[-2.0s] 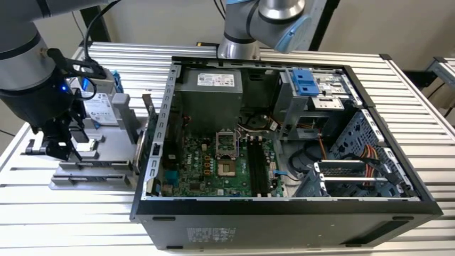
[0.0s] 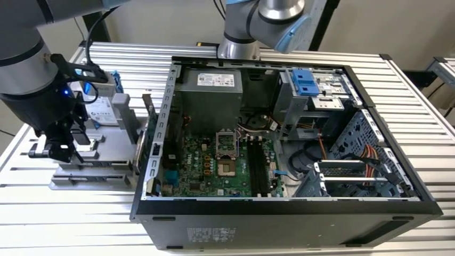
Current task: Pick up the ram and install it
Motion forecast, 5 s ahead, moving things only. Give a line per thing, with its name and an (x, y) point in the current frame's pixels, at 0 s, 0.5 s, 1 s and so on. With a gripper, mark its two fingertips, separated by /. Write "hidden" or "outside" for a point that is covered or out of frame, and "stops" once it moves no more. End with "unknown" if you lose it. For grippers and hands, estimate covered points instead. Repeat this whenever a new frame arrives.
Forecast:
gripper: (85, 131)/(70, 170) (86, 132)/(71, 171) (87, 134)/(72, 172) (89, 135)/(72, 174) (90, 136)/(73, 175) (91, 138)/(74, 176) (92, 139)/(76, 177) (93, 141)/(77, 179) (93, 143)/(78, 181) (94, 145)/(78, 183) (94, 146)/(79, 185)

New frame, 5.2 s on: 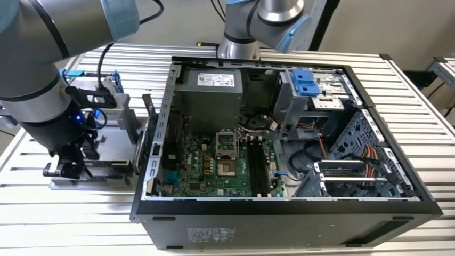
gripper: (95, 147)/(80, 185) (96, 149)/(81, 187) (96, 150)/(81, 188) (96, 152)/(81, 190) (96, 153)/(81, 191) (96, 154)/(81, 192) (95, 155)/(81, 193) (96, 155)/(81, 193) (96, 155)/(81, 193) (94, 162)/(84, 187) (91, 176)/(91, 176)

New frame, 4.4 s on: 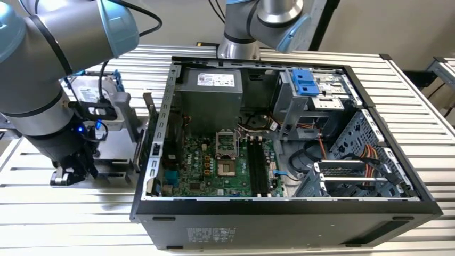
gripper: (96, 155)/(81, 193) (91, 176)/(91, 176) (91, 176)/(91, 176) (91, 176)/(91, 176) (90, 175)/(90, 175) (89, 174)/(89, 174) (89, 173)/(89, 173) (88, 172)/(88, 172) stops

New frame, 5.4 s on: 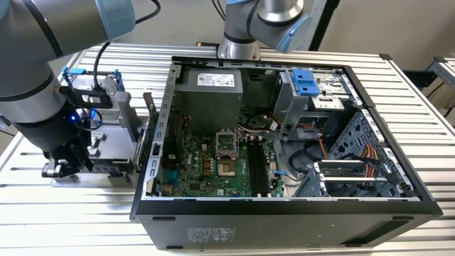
RAM stick: (85, 170) (85, 169) (84, 169) (84, 168) (83, 167) (83, 166) (82, 165) (81, 164) stops
gripper: (86, 169)/(86, 169) (86, 169)/(86, 169) (85, 168)/(85, 168) (85, 167)/(85, 167) (84, 166)/(84, 166) (83, 165)/(83, 165) (83, 165)/(83, 165) (82, 164)/(82, 164) stops

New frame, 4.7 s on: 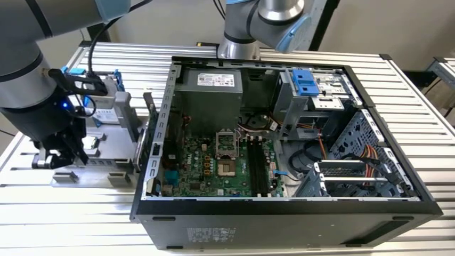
RAM stick: (80, 162) (79, 161) (79, 160) (78, 160) (77, 159) (77, 158) (76, 157) (76, 156) stops
gripper: (81, 161)/(81, 161) (80, 161)/(80, 161) (79, 160)/(79, 160) (79, 159)/(79, 159) (78, 158)/(78, 158) (77, 157)/(77, 157) (77, 156)/(77, 156) (76, 155)/(76, 155) (75, 154)/(75, 154) stops

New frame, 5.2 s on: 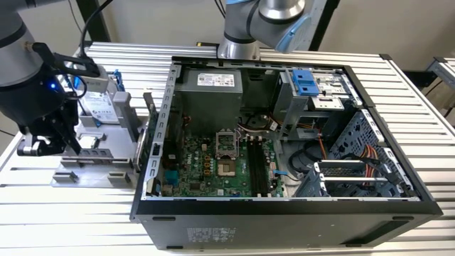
RAM stick: (74, 153) (73, 152) (72, 151) (72, 150) (71, 148) (71, 147) (70, 146) (70, 145) (69, 144) stops
gripper: (73, 151)/(73, 151) (73, 150)/(73, 150) (72, 149)/(72, 149) (71, 147)/(71, 147) (70, 146)/(70, 146) (69, 145)/(69, 145) (69, 144)/(69, 144) (68, 143)/(68, 143) (67, 142)/(67, 142) stops

